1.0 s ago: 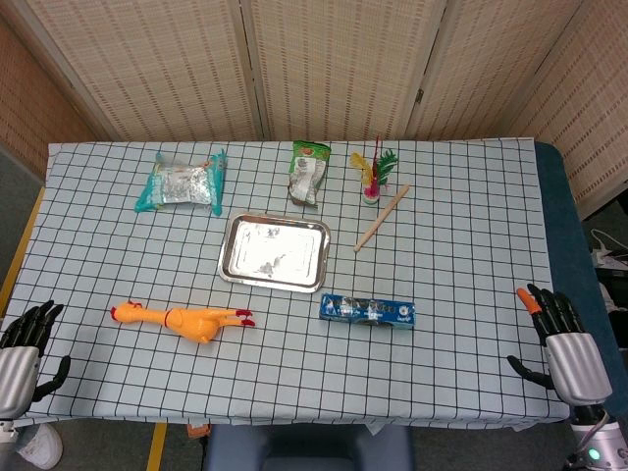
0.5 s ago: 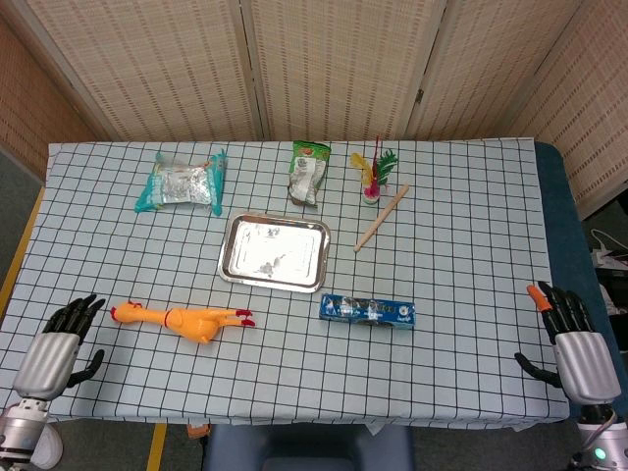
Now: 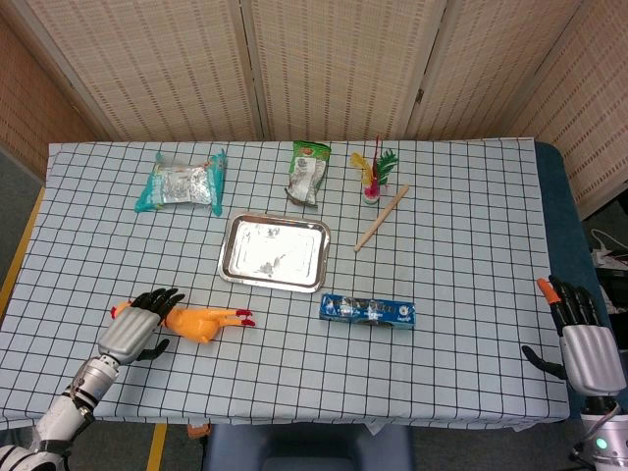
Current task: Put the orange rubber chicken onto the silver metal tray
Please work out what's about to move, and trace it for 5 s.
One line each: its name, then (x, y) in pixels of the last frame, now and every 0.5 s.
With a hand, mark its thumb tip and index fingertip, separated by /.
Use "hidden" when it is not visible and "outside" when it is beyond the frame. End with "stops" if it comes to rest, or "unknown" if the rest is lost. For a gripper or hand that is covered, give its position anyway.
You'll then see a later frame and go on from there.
orange rubber chicken: (185, 321) (185, 321) (186, 319) (188, 311) (199, 304) (224, 306) stops
left robot hand: (167, 340)/(184, 295) (171, 342)/(188, 299) (170, 331)/(182, 304) (175, 320)/(184, 296) (188, 315)/(198, 290) (211, 315)/(223, 290) stops
right robot hand: (523, 347)/(539, 281) (526, 346)/(544, 281) (524, 347)/(541, 281) (513, 348)/(526, 281) (451, 341)/(447, 270) (338, 332)/(310, 261) (285, 342)/(259, 281) (268, 339)/(248, 290) (267, 320)/(255, 289) (272, 320)/(259, 295) (277, 337)/(252, 269)

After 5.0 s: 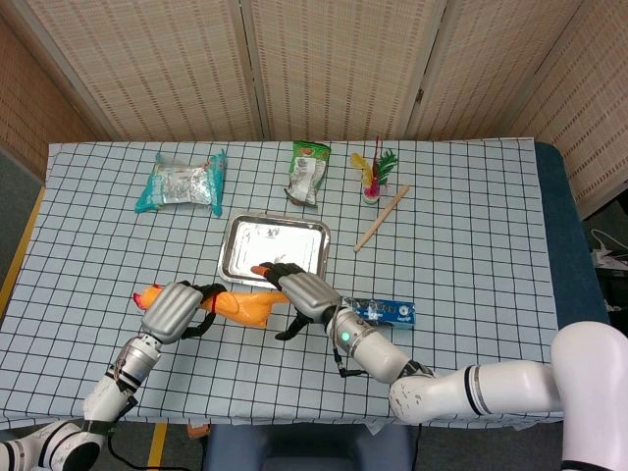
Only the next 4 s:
orange rubber chicken: (225, 305) (234, 307) (231, 304) (220, 296) (231, 275) (251, 258) (265, 254) stops
left robot hand: (213, 313)/(226, 289) (222, 315)/(234, 290) (220, 314)/(232, 289) (208, 304)/(222, 281) (219, 285)/(229, 261) (240, 269)/(248, 244) (254, 260)/(263, 229) (243, 267)/(256, 223) (222, 275)/(235, 229)
right robot hand: (277, 337)/(252, 269) (266, 334)/(251, 292) (265, 322)/(256, 289) (284, 318)/(264, 283) (392, 322)/(382, 259) (458, 323)/(454, 251) (478, 321)/(477, 249) (487, 325)/(491, 252) (498, 329)/(502, 256)

